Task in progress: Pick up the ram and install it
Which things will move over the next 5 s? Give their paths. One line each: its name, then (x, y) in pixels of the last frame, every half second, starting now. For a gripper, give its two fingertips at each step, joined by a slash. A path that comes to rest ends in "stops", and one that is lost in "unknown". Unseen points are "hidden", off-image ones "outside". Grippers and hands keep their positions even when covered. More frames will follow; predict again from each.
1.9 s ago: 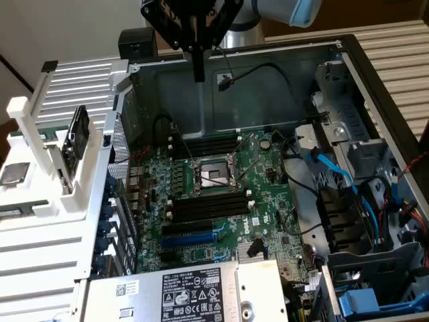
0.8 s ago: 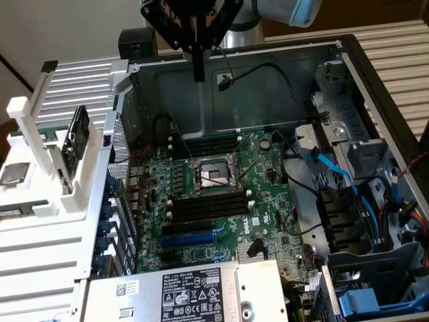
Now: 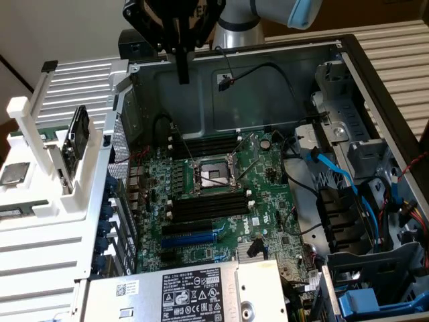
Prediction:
black gripper: (182, 84)/(186, 83) (160, 87)/(164, 86) (137, 89)/(142, 88) (117, 91)/(122, 91) (98, 94)/(104, 93) (81, 95)/(87, 95) (65, 98)/(70, 97) (47, 100)/(52, 99) (30, 102)/(36, 101) (15, 104)/(20, 103) (2, 107)/(7, 105)

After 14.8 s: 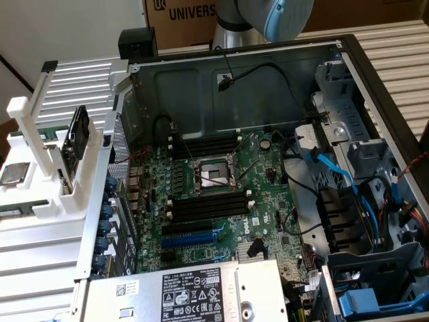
black gripper: outside outside outside outside outside outside (1, 166)/(3, 162) (4, 173)/(5, 169) (4, 177)/(6, 174) (6, 182)/(8, 178) (9, 187)/(10, 183)

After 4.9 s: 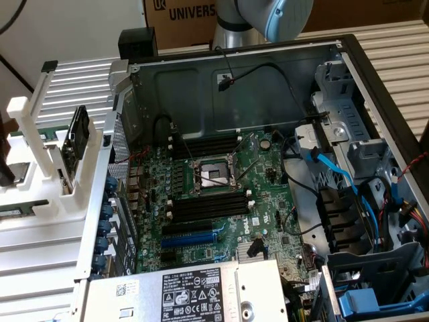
black gripper: (8, 186)/(9, 182) (10, 191)/(12, 187) (13, 195)/(14, 192) (15, 200)/(16, 196) (15, 201)/(17, 195) (15, 202)/(17, 194) (15, 203)/(18, 193) (16, 205)/(19, 195) (17, 208)/(20, 197) (18, 210)/(21, 199) (21, 212)/(23, 202)

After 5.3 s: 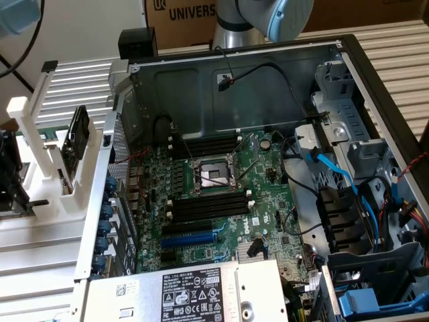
green RAM stick: (16, 210) (16, 210) (16, 210) (16, 210) (16, 209) (16, 207) (13, 197) (9, 188) (6, 178) (4, 170) (3, 162)
black gripper: (22, 214)/(25, 203) (22, 214)/(25, 203) (23, 214)/(25, 203) (23, 212)/(25, 206) (23, 210)/(25, 206) (23, 208)/(24, 204) (17, 198)/(18, 194) (11, 188)/(12, 184) (5, 178)/(7, 174) outside outside

